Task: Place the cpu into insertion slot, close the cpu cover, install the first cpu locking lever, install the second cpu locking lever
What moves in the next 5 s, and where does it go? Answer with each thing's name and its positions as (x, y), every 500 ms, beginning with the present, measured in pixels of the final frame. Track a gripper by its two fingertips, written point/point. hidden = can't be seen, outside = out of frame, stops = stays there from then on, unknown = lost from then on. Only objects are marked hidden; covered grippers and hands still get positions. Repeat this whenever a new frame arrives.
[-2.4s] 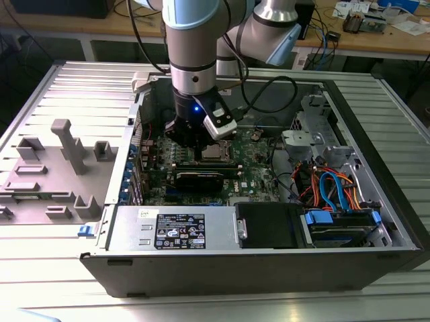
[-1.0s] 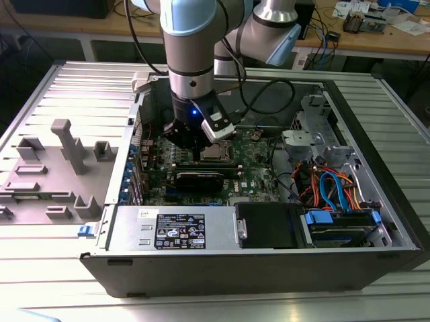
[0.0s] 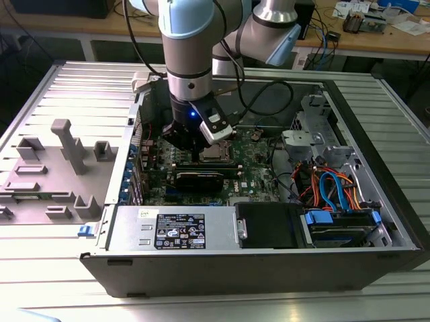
gripper: (196, 161)/(196, 161) (196, 162)/(195, 162) (195, 162)/(195, 162) (195, 161)/(195, 161) (195, 161)/(195, 161) (196, 158)/(195, 158) (196, 155)/(196, 155) (196, 153)/(196, 153) (196, 152)/(196, 152) (196, 149)/(196, 149) (196, 148)/(196, 148)

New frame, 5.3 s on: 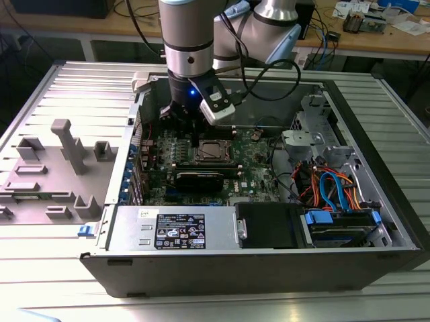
gripper: (196, 146)/(196, 146) (202, 147)/(202, 147) (205, 152)/(205, 152) (201, 154)/(201, 154) (199, 157)/(199, 157) (196, 160)/(196, 160) (195, 162)/(195, 162) stops

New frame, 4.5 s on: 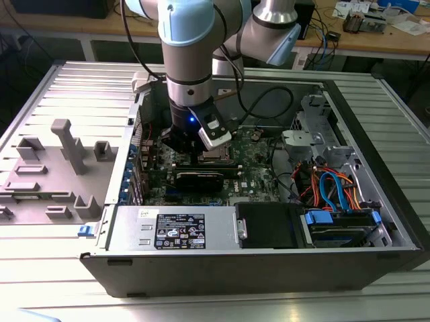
gripper: (196, 163)/(195, 163) (196, 164)/(196, 164) (196, 164)/(196, 164) (196, 163)/(196, 163) (196, 161)/(195, 161) (194, 160)/(194, 160) (194, 160)/(194, 160) (194, 160)/(194, 160) (194, 159)/(194, 159) (194, 153)/(194, 153) (194, 148)/(194, 148)

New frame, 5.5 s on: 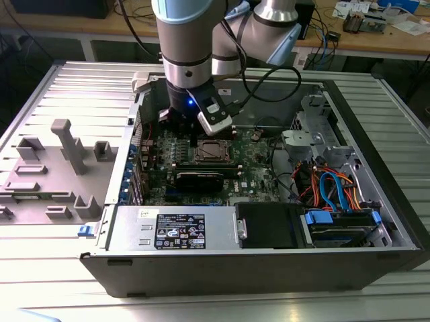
gripper: (195, 145)/(194, 145) (200, 145)/(200, 145) (204, 145)/(204, 146) (206, 147)/(206, 147) (207, 149)/(206, 149) (207, 151)/(206, 151) (206, 153)/(206, 153) (205, 156)/(204, 156) (201, 159)/(201, 159) (200, 162)/(200, 162) (198, 163)/(198, 163)

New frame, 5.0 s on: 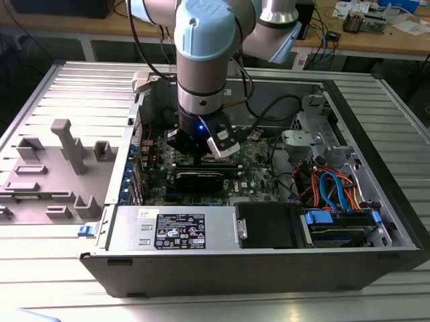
gripper: (198, 163)/(198, 163) (198, 163)/(197, 163) (197, 162)/(197, 162) (197, 162)/(196, 162) (196, 162)/(196, 162) (195, 163)/(195, 163) (195, 163)/(195, 163) (195, 157)/(195, 157) (195, 152)/(195, 152) (198, 152)/(198, 152) (210, 152)/(210, 152)

